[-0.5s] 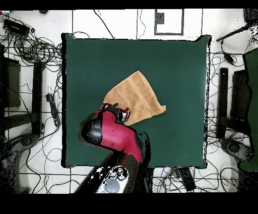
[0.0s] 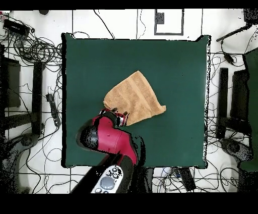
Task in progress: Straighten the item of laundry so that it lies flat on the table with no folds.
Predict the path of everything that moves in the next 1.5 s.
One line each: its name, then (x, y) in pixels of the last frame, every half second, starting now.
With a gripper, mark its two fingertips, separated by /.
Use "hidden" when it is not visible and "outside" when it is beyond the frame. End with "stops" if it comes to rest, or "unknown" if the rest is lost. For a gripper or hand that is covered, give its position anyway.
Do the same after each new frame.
gripper: (118, 109)/(126, 112) (134, 112)/(142, 115) (137, 113)/(144, 116) (137, 115)/(144, 117)

